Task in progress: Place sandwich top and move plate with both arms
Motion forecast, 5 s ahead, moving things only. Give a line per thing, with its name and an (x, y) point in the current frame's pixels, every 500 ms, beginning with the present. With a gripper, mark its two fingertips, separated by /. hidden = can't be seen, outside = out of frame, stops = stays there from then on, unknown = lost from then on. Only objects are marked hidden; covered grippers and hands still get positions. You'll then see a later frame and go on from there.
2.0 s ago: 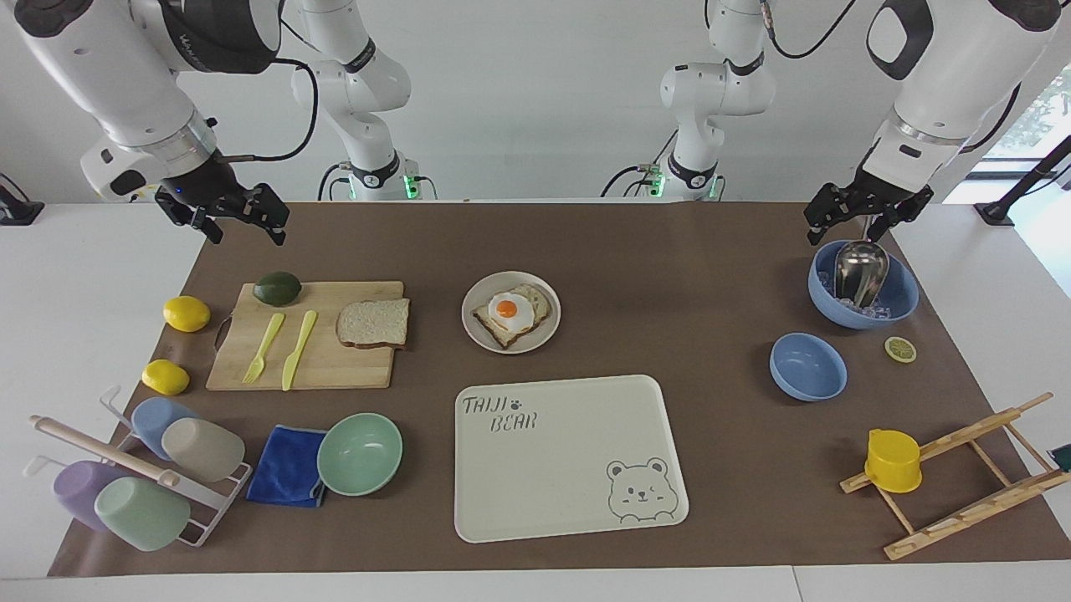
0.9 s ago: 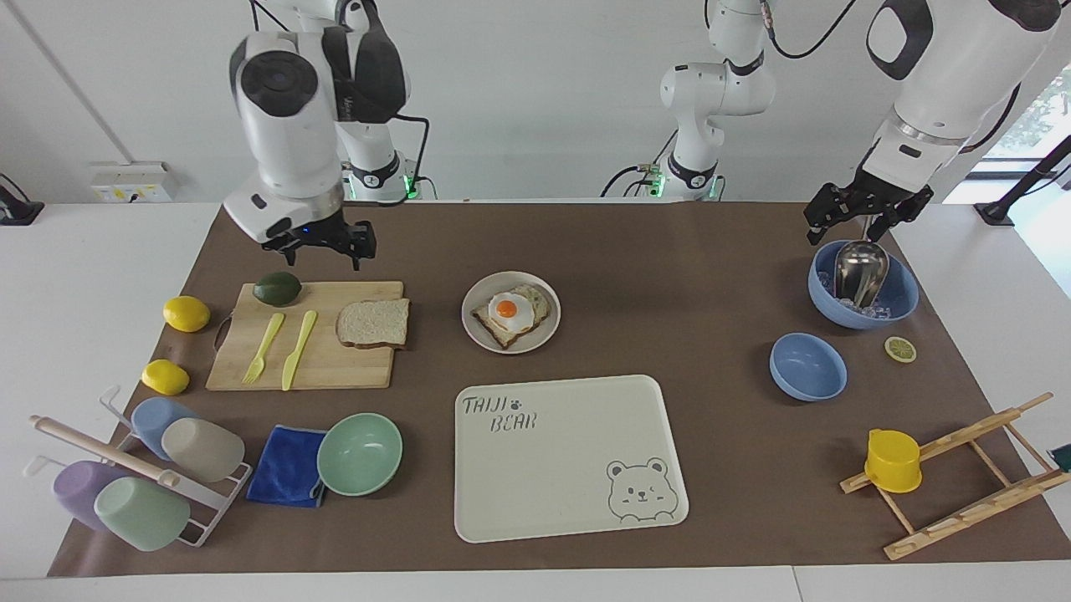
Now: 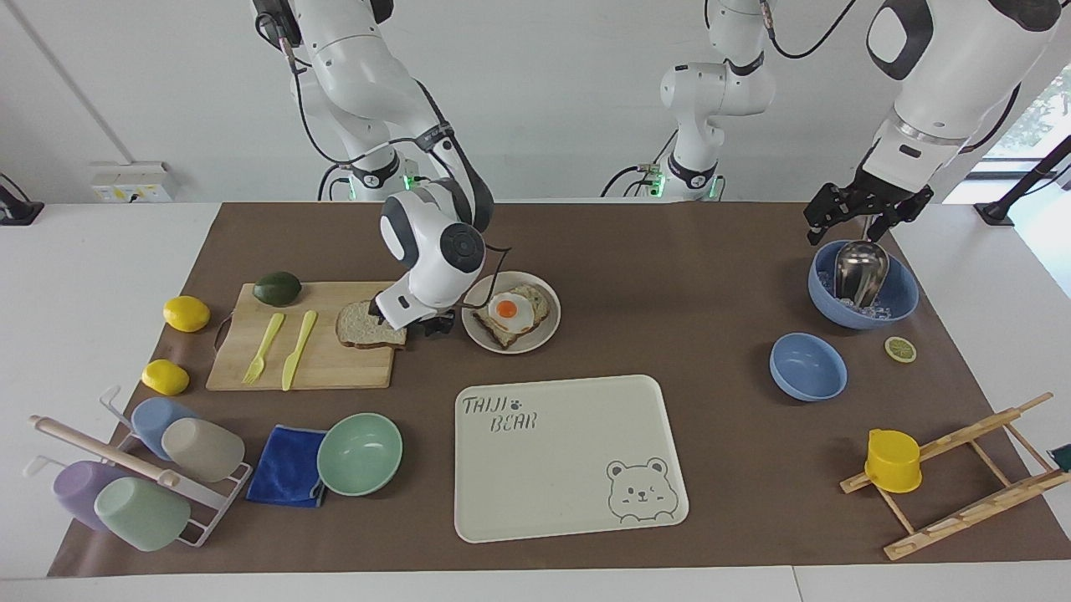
plain bread slice: (373, 323) (373, 323) (373, 323) (377, 322) (434, 311) (483, 309) (507, 309) stops
robot's left gripper: (817, 240)/(872, 237) (817, 240)/(872, 237) (817, 240)/(872, 237) (817, 240)/(872, 237) (817, 240)/(872, 237) (819, 240)/(874, 237) (819, 240)/(874, 237) (819, 241)/(874, 237) (819, 241)/(874, 237) (808, 247)/(861, 244) (720, 282)/(766, 280)
robot's right gripper: (382, 321)/(425, 332) (381, 314)/(419, 324) (386, 315)/(407, 320) (396, 313)/(402, 315) (453, 289)/(457, 290) (499, 291)/(503, 292) (528, 293)/(532, 294) (528, 299)/(534, 300) (525, 295)/(561, 301) (405, 293)/(457, 299) (281, 252)/(339, 255)

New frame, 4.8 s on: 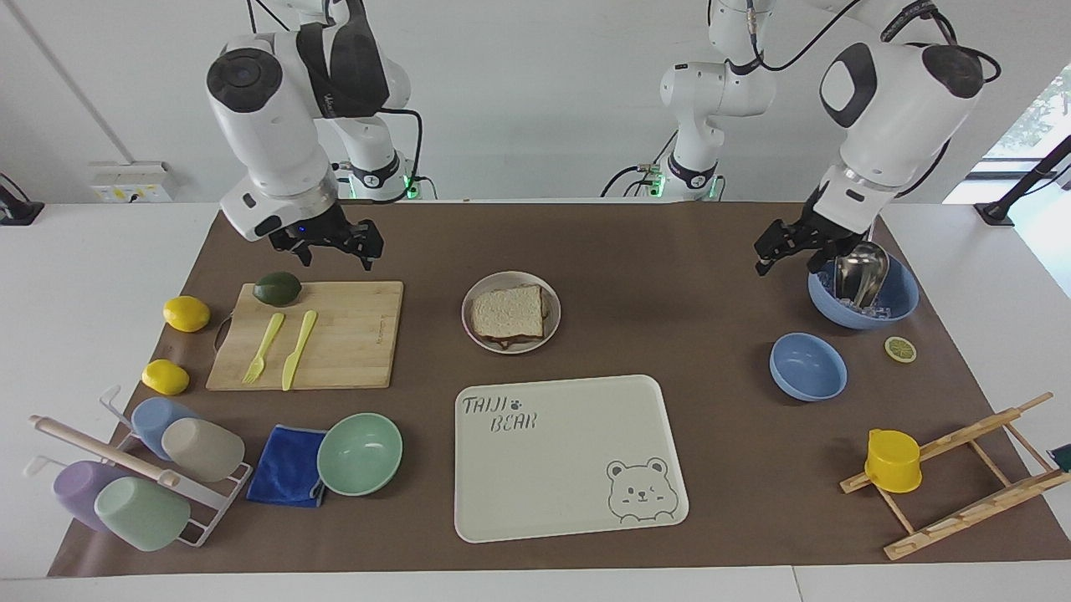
plain bread slice: (507, 313) (507, 313) (507, 313) (507, 313) (507, 313) (508, 313) (509, 319) (512, 330) (525, 338) (555, 361) (588, 406)
round white plate: (510, 313) (510, 313) (510, 313) (510, 313) (510, 313) (511, 313) (511, 315) (512, 322) (525, 330) (553, 350) (582, 393)
bread slice with fried egg: (512, 314) (512, 314) (512, 314) (512, 314) (512, 314) (513, 314) (513, 318) (513, 325) (525, 333) (553, 354) (582, 397)
robot's left gripper: (764, 271)/(811, 269) (656, 300)/(700, 300) (580, 323)/(621, 324) (563, 320)/(602, 321) (556, 316)/(590, 315) (555, 317)/(579, 315) (555, 314)/(558, 314) (556, 315)/(557, 315) (573, 317)/(575, 317) (604, 332)/(605, 332) (634, 370)/(636, 369)
robot's right gripper: (312, 262)/(368, 266) (251, 245)/(309, 246) (231, 239)/(290, 239) (227, 235)/(285, 236) (220, 233)/(278, 235) (214, 231)/(271, 234) stops

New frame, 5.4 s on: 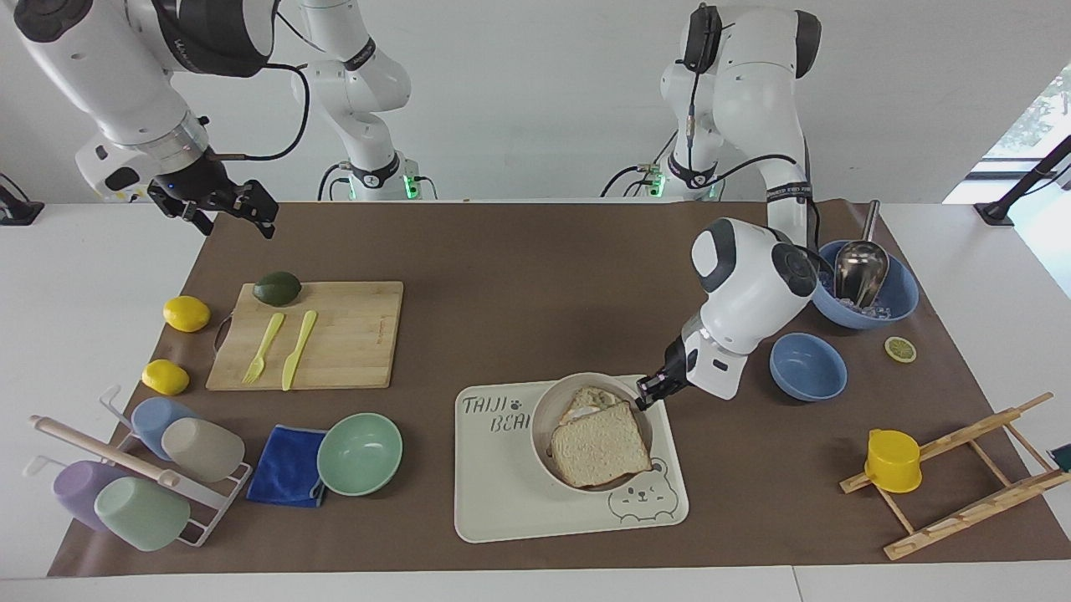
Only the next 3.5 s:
plain bread slice: (601, 447) (590, 462) stops
round white plate: (591, 431) (581, 448) stops
bread slice with fried egg: (592, 435) (583, 452) stops
robot's left gripper: (641, 406)/(643, 406) (630, 425)/(632, 424) (625, 424)/(628, 423) (622, 423)/(653, 413) (676, 412)/(715, 399) (758, 360)/(801, 346) (819, 268)/(868, 260) (799, 228)/(854, 226)
robot's right gripper: (211, 230)/(268, 233) (211, 230)/(268, 233) (211, 230)/(268, 233) (211, 230)/(268, 233) (211, 230)/(268, 233) (212, 229)/(269, 233) (241, 223)/(299, 221) (385, 261)/(439, 250)

